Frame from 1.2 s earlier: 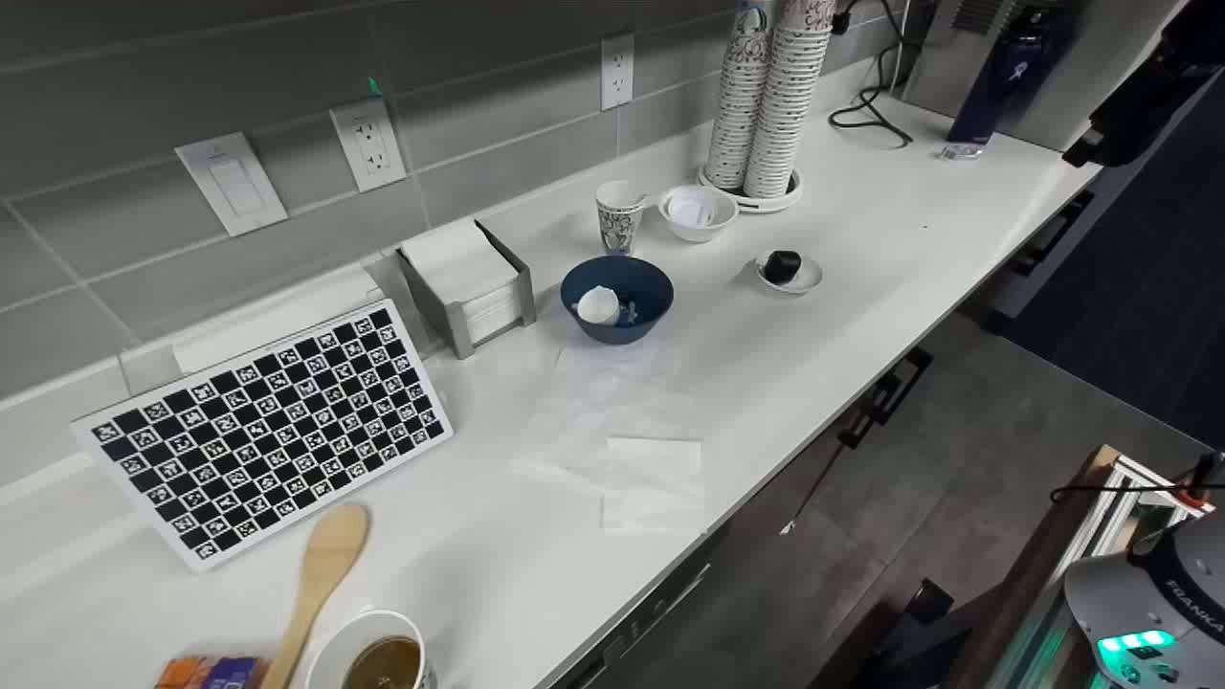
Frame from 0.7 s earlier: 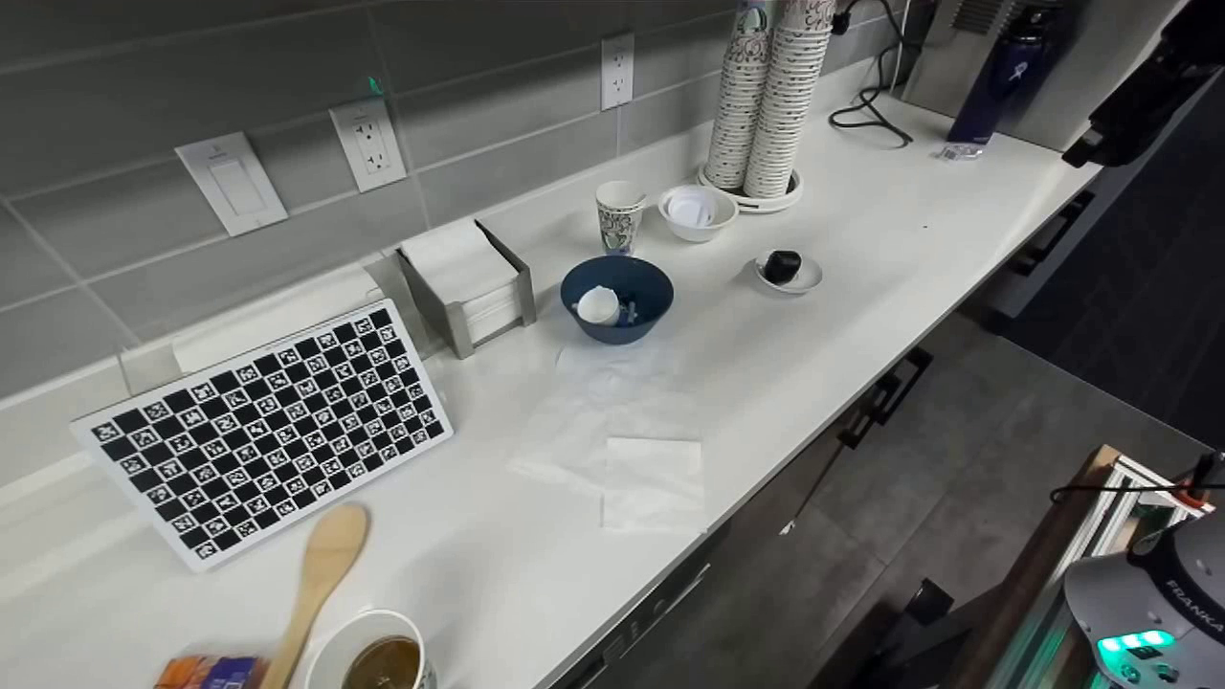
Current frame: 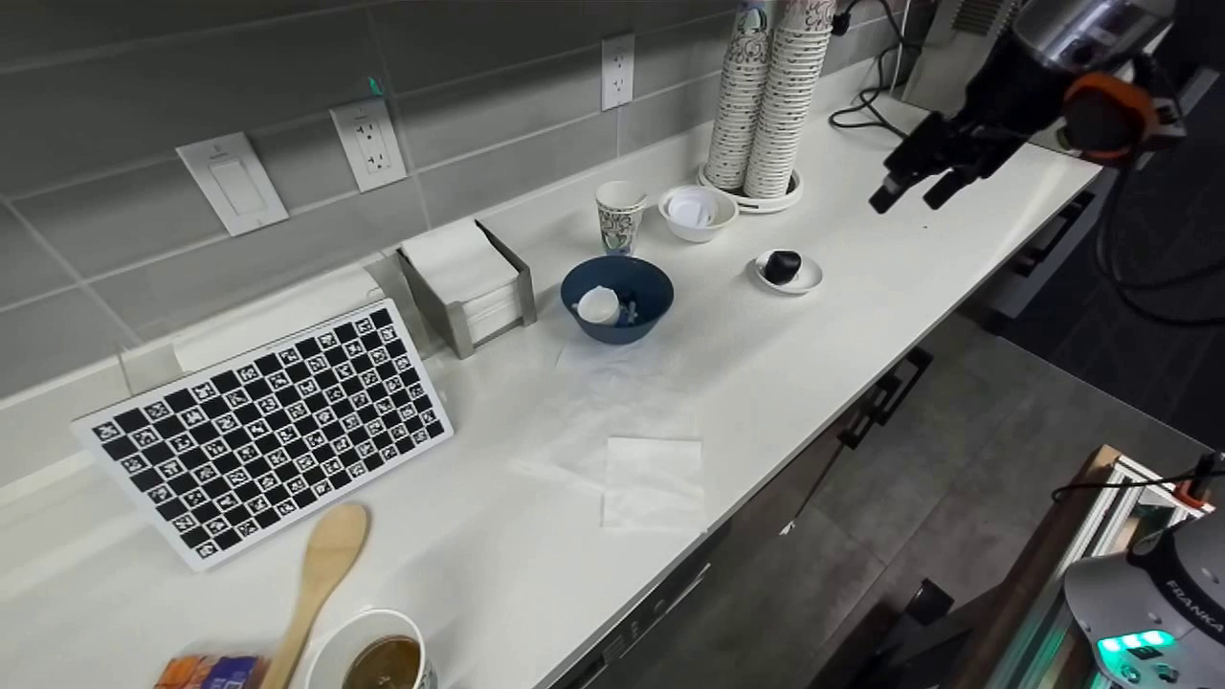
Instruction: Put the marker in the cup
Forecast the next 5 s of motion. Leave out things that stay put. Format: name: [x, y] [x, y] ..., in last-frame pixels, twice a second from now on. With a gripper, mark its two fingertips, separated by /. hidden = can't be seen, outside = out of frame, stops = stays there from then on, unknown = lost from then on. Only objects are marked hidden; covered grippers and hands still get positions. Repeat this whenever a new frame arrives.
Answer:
black marker: [626, 314] [626, 314] [626, 314] [626, 314] [626, 314] [626, 314] [626, 314] [626, 314] [626, 314] [625, 309] [606, 238]
gripper: [926, 202]/[875, 206] [812, 239]/[756, 241] [799, 259]/[738, 257] [680, 299]/[617, 287] [639, 292]/[581, 284] [666, 277]/[610, 266] [658, 292]/[616, 279] [651, 308]/[620, 297] [648, 307]/[637, 303] [645, 306]/[639, 304] [619, 229]/[612, 226]

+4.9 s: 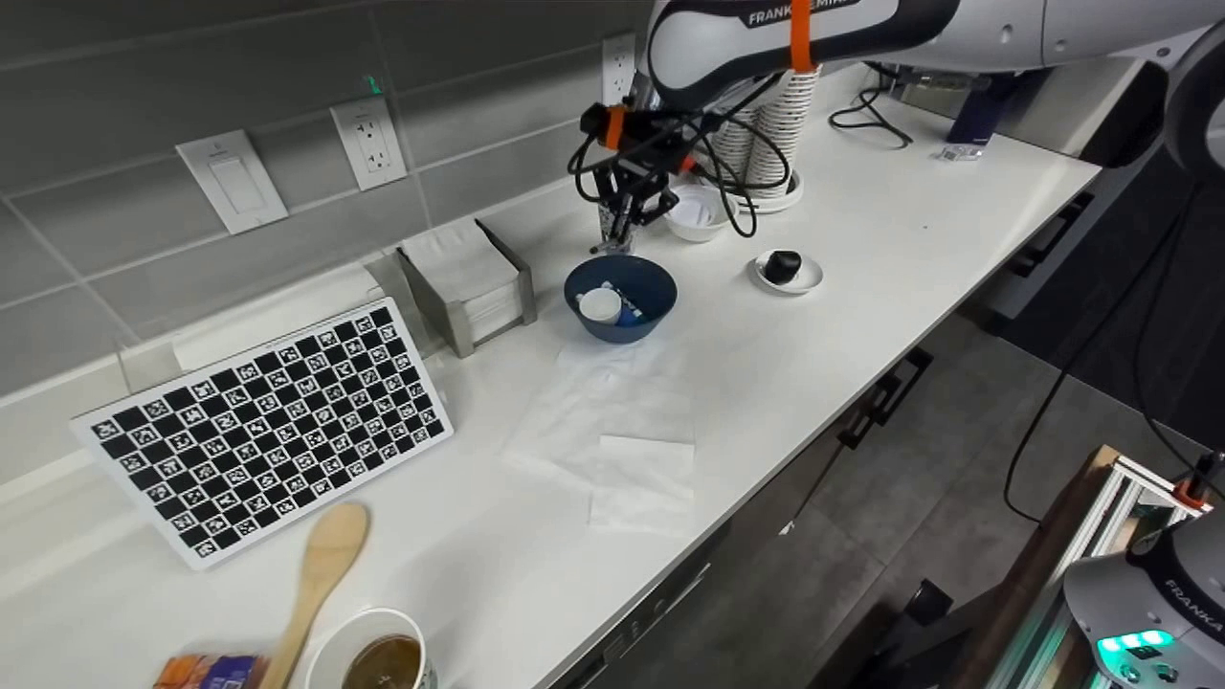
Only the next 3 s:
black marker: [609, 243] [589, 205] [591, 186] [597, 172] [616, 216] stops
gripper: [624, 242]/[617, 238] [604, 204]/[599, 199] [607, 191]/[603, 185] [616, 178]/[613, 170] [629, 196]/[616, 167] [627, 176]/[601, 128] [686, 194]/[645, 150]

